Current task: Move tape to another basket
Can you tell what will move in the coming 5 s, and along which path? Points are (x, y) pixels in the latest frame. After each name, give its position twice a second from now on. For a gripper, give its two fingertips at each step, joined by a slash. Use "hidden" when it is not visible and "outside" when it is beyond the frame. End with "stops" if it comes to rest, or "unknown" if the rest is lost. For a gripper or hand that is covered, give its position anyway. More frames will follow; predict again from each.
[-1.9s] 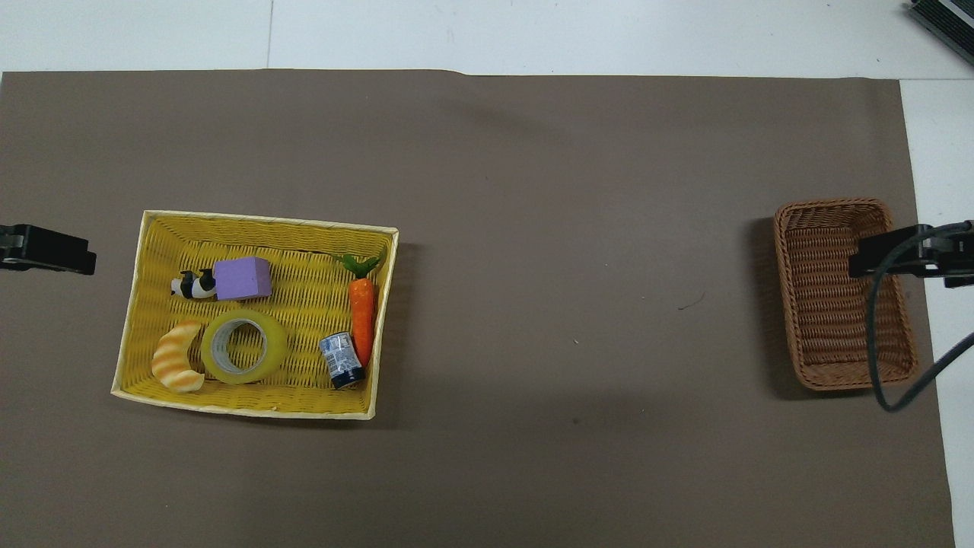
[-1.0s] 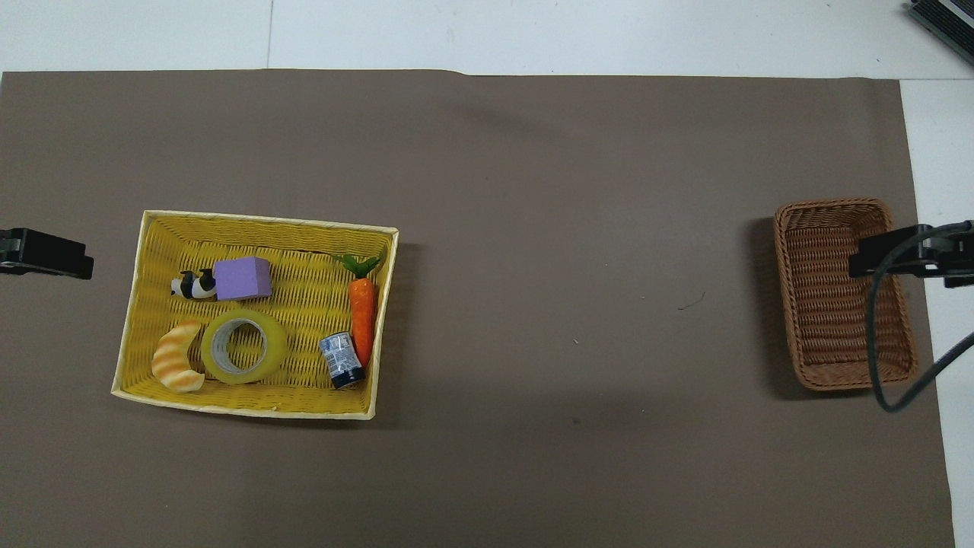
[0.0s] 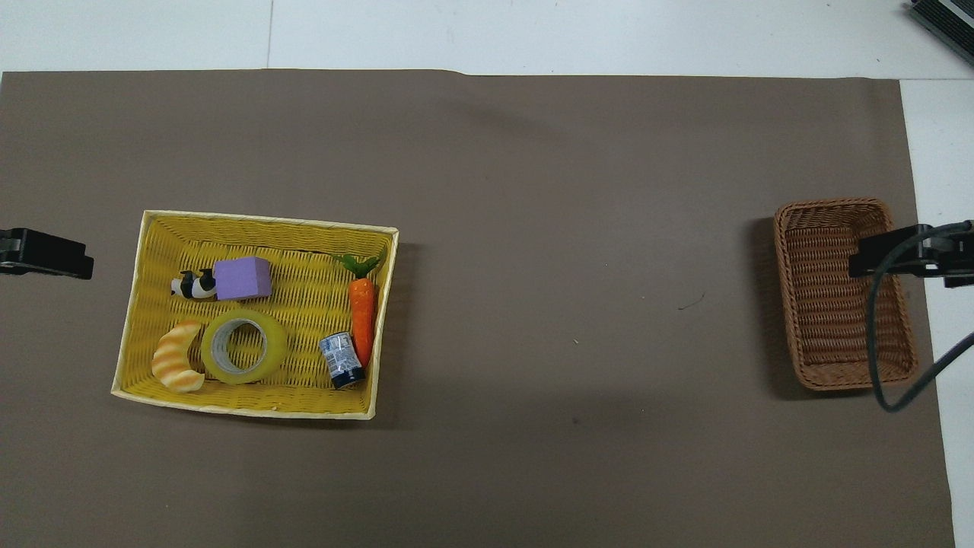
yellow tape roll: (243, 346) (243, 346) (243, 346) (243, 346) (243, 346) (243, 346) (243, 346) (243, 346) (243, 346) (245, 358) (189, 332)
robot's left gripper: (84, 266)/outside (84, 266)/outside (84, 267)/outside (84, 267)/outside (84, 267)/outside (94, 263)/(5, 261) (151, 294)/(78, 283) (186, 324)/(134, 303) (230, 339)/(190, 323) (234, 351)/(220, 346) (178, 324)/(166, 319)

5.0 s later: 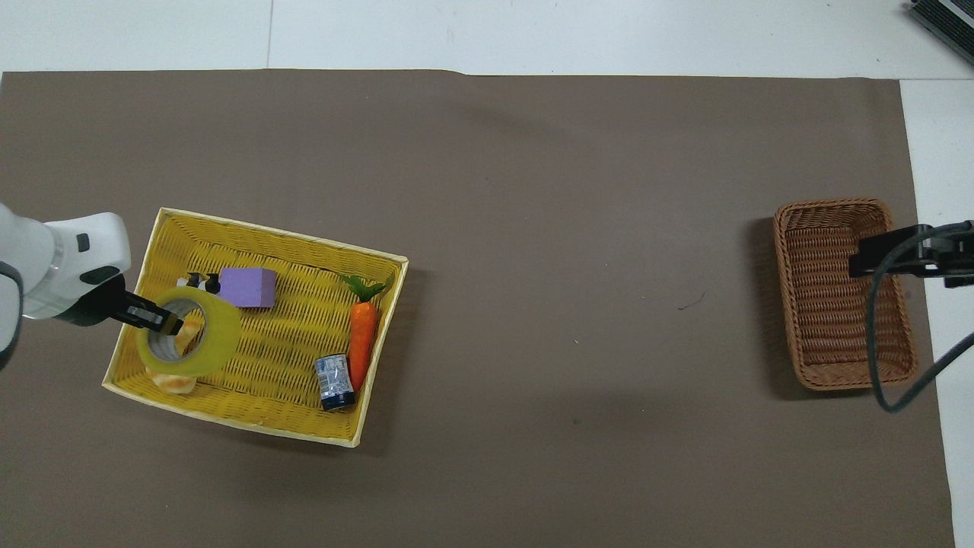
yellow tape roll: (189, 332) (100, 279) (81, 256) (148, 256) (312, 291) (429, 301) (493, 295) (521, 283) (533, 267) (558, 258) (612, 240)
robot's left gripper: (178, 324)/(166, 319) (88, 283)/(70, 283) (60, 263)/(41, 266) (133, 263)/(113, 265) (293, 292)/(273, 295) (413, 307)/(395, 312) (478, 306)/(460, 311) (503, 280)/(486, 285) (509, 268)/(492, 274) (531, 256)/(504, 266) (518, 219)/(451, 254)
robot's right gripper: (946, 276)/(856, 266) (953, 280)/(863, 270) outside/(908, 287) (870, 260)/(785, 261) (692, 229)/(623, 225) (599, 247)/(540, 234) (570, 247)/(519, 228) (578, 259)/(530, 253) (576, 263)/(532, 258) (561, 261)/(555, 260) (597, 246)/(597, 246)

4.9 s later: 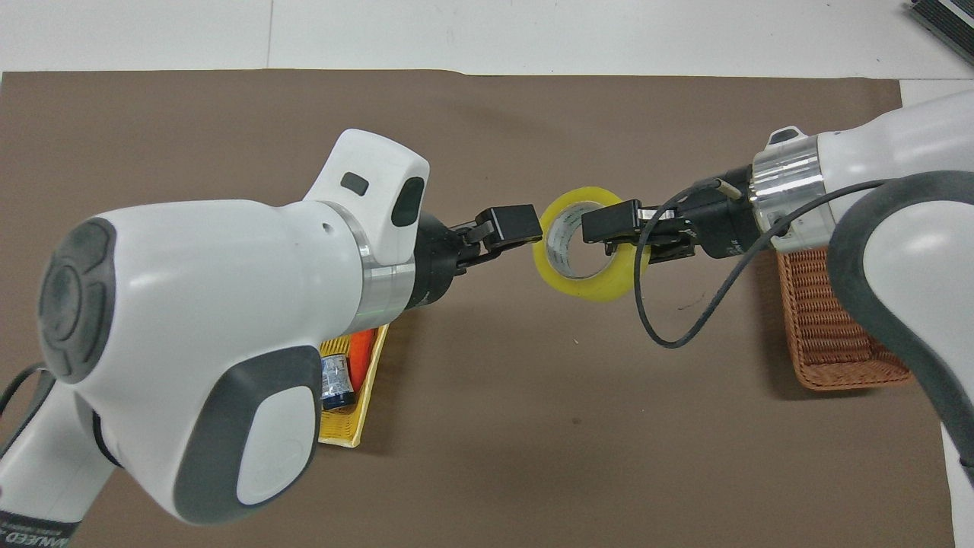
yellow tape roll: (592, 244) (727, 218) (842, 210) (839, 239) (836, 262) (833, 269) (835, 266) (841, 254) stops
robot's left gripper: (530, 226)/(462, 258) (375, 200)/(312, 234) (208, 216)/(135, 224) (123, 240)/(39, 231) (107, 252)/(22, 244) (97, 246)/(11, 239) stops
robot's right gripper: (587, 249)/(587, 249) (715, 224)/(715, 224) (830, 212)/(830, 212) (834, 243)/(834, 243) (825, 263)/(824, 262) (834, 273)/(822, 267) (872, 245)/(851, 239) (894, 199)/(846, 206) (884, 188)/(820, 193) (831, 230)/(760, 217) (898, 270)/(814, 245)

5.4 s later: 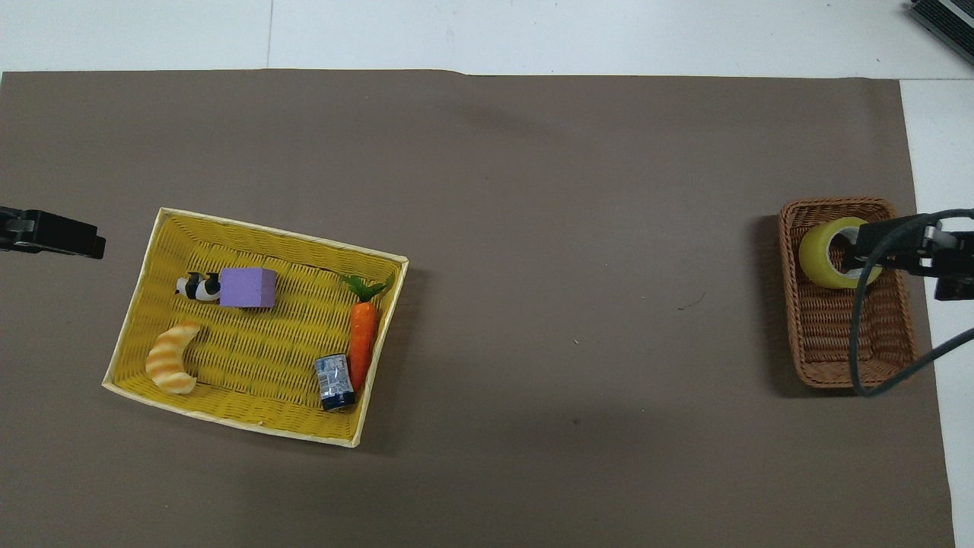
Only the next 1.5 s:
robot's right gripper: (936, 286)/(849, 258) (967, 289)/(882, 264) (965, 293)/(882, 271) (960, 290)/(872, 274)

